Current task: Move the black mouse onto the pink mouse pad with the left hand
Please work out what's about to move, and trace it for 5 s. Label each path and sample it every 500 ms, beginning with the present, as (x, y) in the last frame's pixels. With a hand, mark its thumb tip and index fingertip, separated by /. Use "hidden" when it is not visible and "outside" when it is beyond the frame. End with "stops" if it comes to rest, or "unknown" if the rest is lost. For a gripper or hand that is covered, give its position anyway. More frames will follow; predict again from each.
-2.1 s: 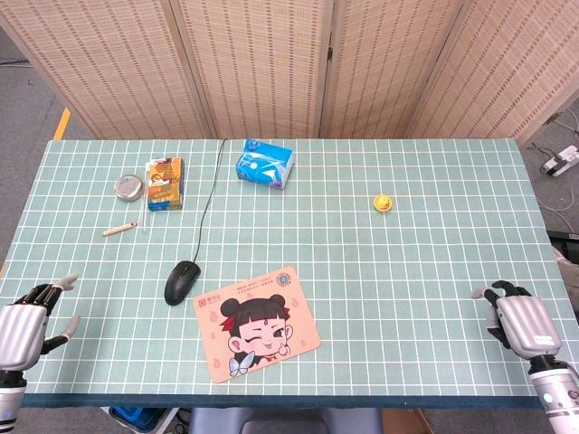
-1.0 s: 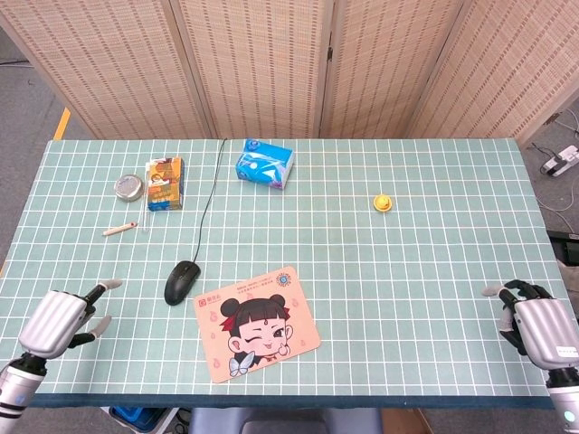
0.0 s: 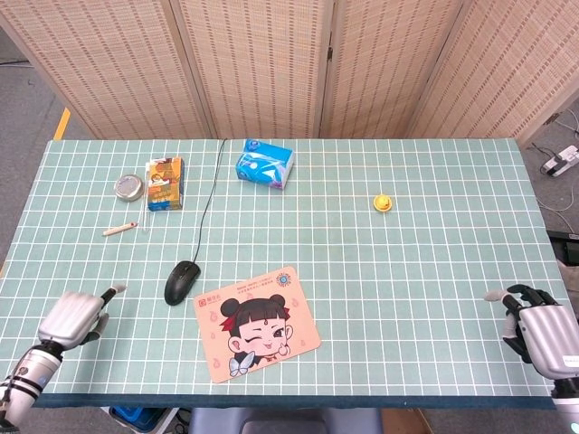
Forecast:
left robot hand: (107, 315)/(125, 288) (122, 311)/(140, 285) (133, 312)/(150, 286) (145, 311)/(162, 286) (154, 316)/(171, 291) (164, 312)/(182, 288) (181, 308)/(201, 284) (194, 306)/(212, 284) (192, 300)/(208, 277) (188, 296)/(203, 273) (184, 294)/(200, 272)

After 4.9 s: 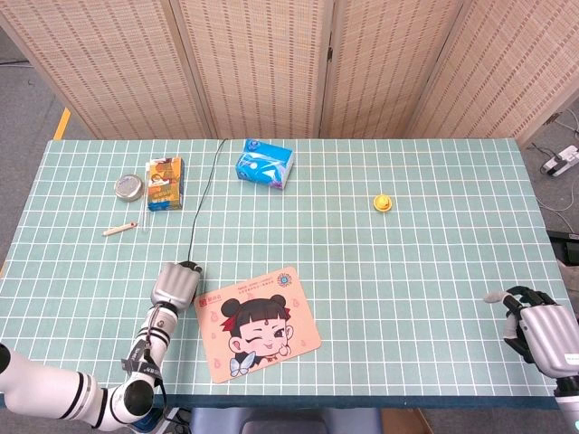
left robot hand: (184, 294)/(199, 271) (187, 296)/(204, 274) (173, 289)/(185, 266) (163, 286)/(173, 262) (168, 277)/(183, 248) (158, 283)/(180, 259) (154, 290)/(177, 268) (166, 296)/(189, 277) (179, 301)/(202, 283) (182, 302)/(204, 282) (182, 301)/(199, 282)

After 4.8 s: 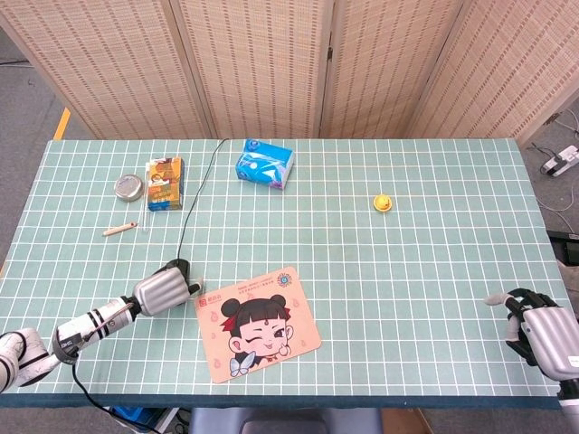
black wired mouse: (177, 281) (177, 281) (176, 281) (174, 283) (185, 295) (204, 314) (230, 325) (247, 325) (254, 323) stops
left robot hand: (182, 301)/(201, 281) (181, 301)/(197, 283) (180, 301)/(194, 284) (180, 302)/(193, 285) (189, 314)/(198, 296) (209, 334)/(218, 317) (235, 347)/(245, 334) (252, 351)/(262, 337) (259, 350)/(271, 335) (258, 350)/(273, 329) (236, 343)/(258, 316)
right robot hand: (512, 318)/(485, 302) (512, 318)/(485, 301) (513, 317)/(486, 301) (514, 317)/(487, 301) (515, 318)/(488, 302) (518, 320)/(490, 303) (521, 320)/(493, 302) stops

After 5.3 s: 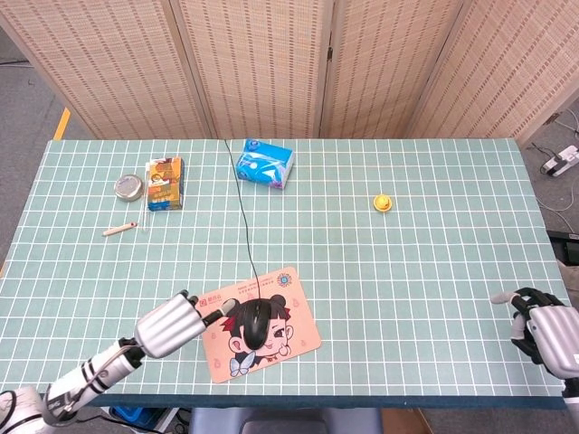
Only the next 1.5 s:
left robot hand: (204, 333)/(233, 303) (132, 328)/(149, 292) (98, 336)/(101, 296) (90, 341)/(90, 301)

